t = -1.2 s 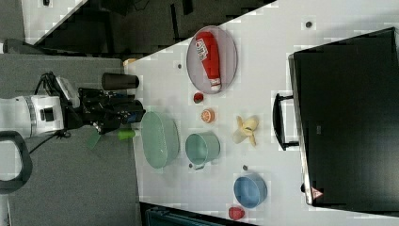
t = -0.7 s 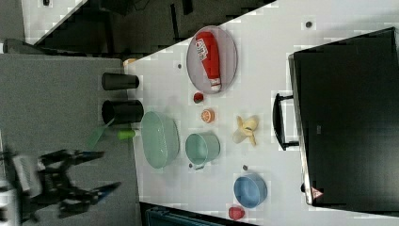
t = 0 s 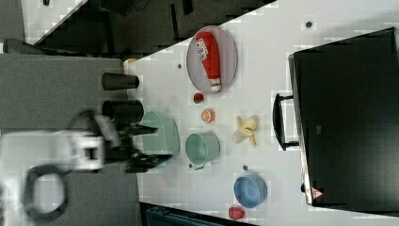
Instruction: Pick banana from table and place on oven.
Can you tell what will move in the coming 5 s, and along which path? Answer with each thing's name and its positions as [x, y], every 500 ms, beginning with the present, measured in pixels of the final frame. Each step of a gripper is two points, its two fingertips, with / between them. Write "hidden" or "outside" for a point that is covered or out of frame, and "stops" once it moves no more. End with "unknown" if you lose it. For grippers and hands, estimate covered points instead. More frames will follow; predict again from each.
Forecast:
peeled yellow toy banana: [247, 129] [247, 129] [247, 129] [247, 129] [246, 129] [240, 127] [226, 120] [262, 117] [297, 114] [327, 113] [337, 117]
black robot gripper: [158, 130]/[173, 155] [192, 124]/[206, 146] [219, 120]/[232, 140] [229, 123]/[241, 140] [232, 128]/[241, 139] [229, 130]/[236, 137] [214, 125]/[222, 133] [247, 124]/[255, 132] [279, 122]/[287, 132] [304, 120]/[314, 131] [301, 114]/[318, 129]

